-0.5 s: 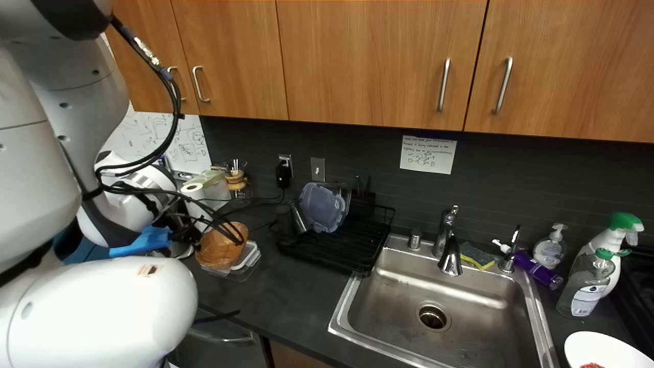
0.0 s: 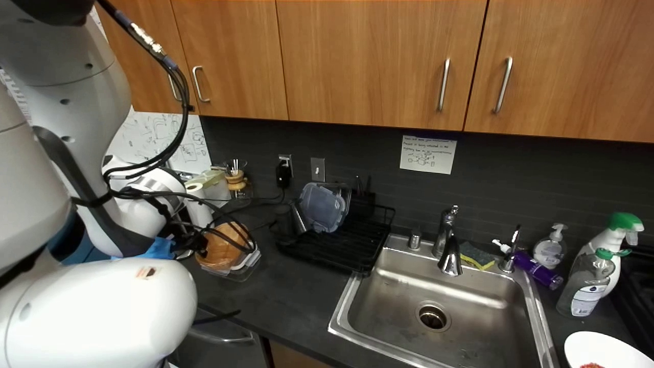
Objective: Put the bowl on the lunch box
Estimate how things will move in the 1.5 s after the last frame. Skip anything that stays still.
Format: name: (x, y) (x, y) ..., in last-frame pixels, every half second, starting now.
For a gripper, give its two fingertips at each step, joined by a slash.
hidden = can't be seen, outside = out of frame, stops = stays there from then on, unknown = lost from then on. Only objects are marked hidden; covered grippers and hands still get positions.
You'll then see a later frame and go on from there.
gripper: (205, 255)/(177, 258) (217, 252)/(190, 252) (239, 254)/(211, 248) (246, 263)/(219, 255)

